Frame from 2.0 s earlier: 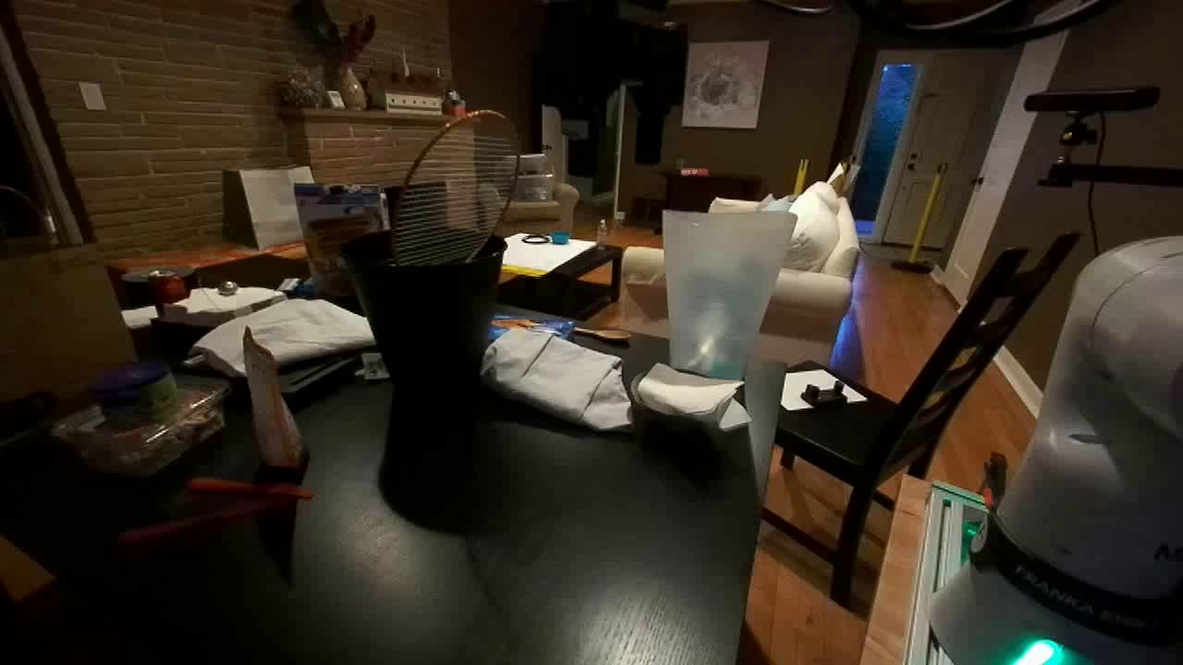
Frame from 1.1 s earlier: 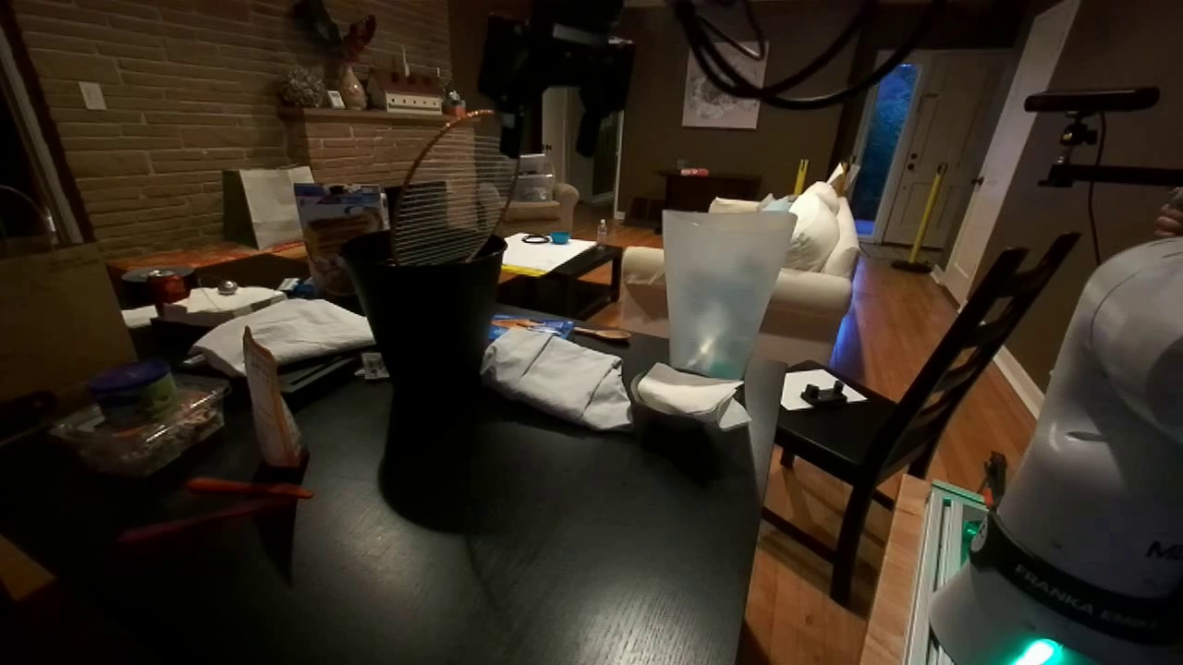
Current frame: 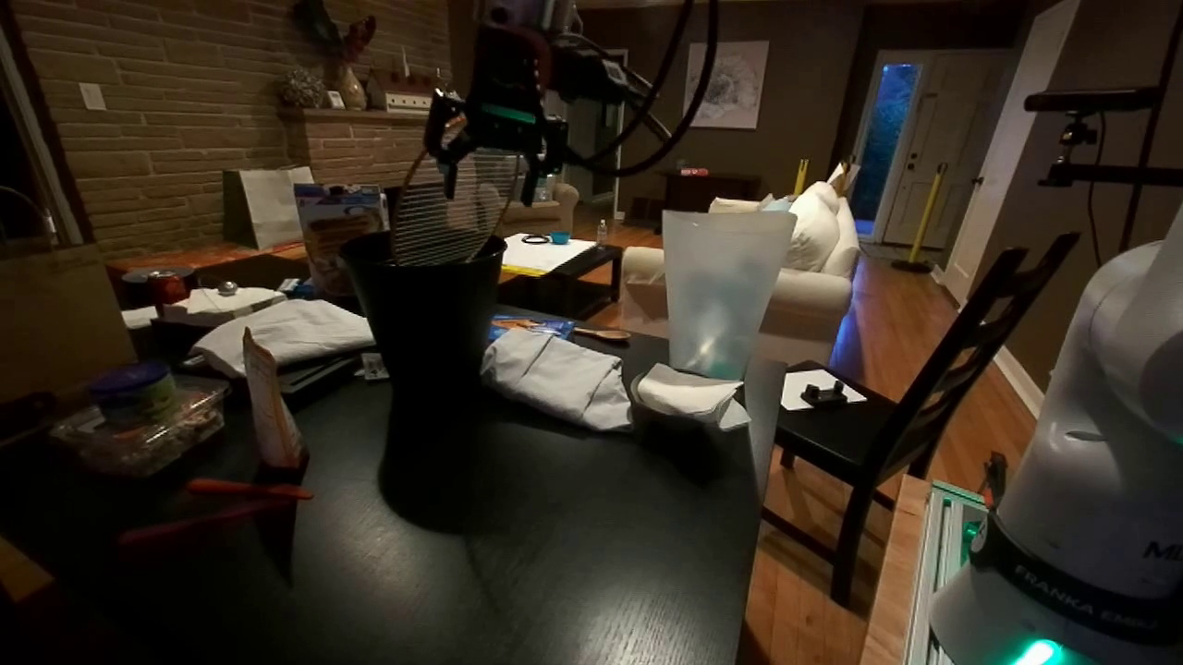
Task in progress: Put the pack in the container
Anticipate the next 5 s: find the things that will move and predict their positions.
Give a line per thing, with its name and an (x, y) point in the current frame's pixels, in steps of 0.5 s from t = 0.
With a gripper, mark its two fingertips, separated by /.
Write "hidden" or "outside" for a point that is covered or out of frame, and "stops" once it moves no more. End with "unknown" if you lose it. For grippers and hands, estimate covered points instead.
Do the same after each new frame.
gripper: (524, 202)/(454, 195) (412, 271)/(331, 265) (356, 295)/(272, 286) (358, 312)/(285, 319) (305, 320)/(234, 332) (272, 347)/(225, 352) (236, 335)/(230, 335) (237, 329)/(236, 329) (224, 298)/(222, 298) (276, 319)/(234, 317) (296, 347)/(234, 345)

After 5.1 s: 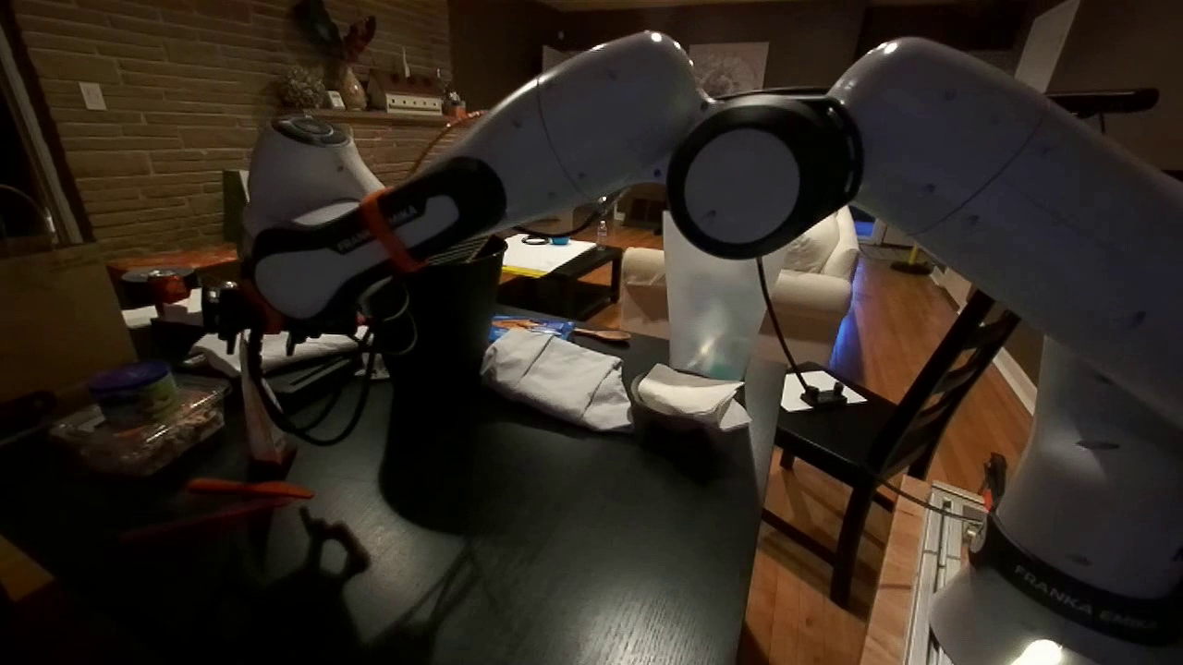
orange and white snack pack: (264, 403) (264, 406) (257, 406) (234, 352) (215, 306) (216, 317) (222, 259) (267, 102) (373, 22) (500, 5) (630, 2)
gripper: (290, 349)/(234, 347) (257, 354)/(240, 353) (244, 356)/(242, 356) (185, 309)/(183, 309) (173, 214)/(170, 214) (190, 235)/(187, 234) (196, 198)/(194, 198) (248, 17)/(246, 16) outside outside outside

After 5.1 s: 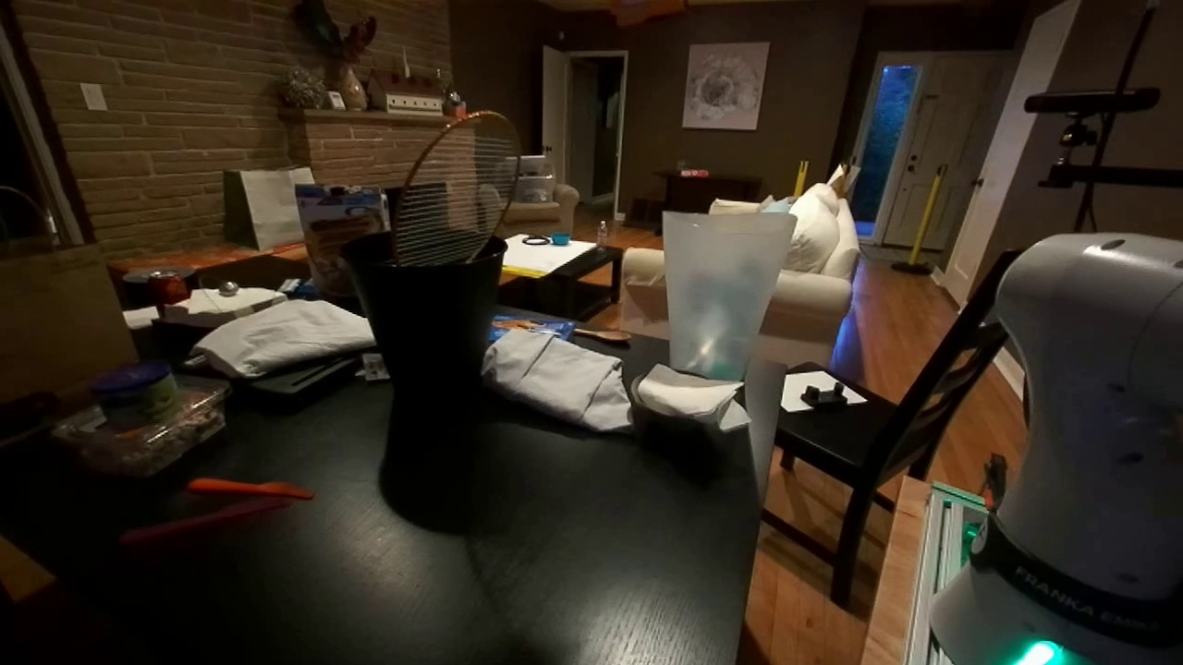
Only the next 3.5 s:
orange and white snack pack: (647, 2) (650, 26) (667, 66) (713, 130) (737, 150) (757, 160) (749, 159) (744, 130)
gripper: outside outside (685, 6)/(684, 5) (734, 97)/(733, 96) (747, 102)/(746, 101) (764, 106)/(764, 106) (767, 123)/(754, 114) (771, 96)/(745, 77)

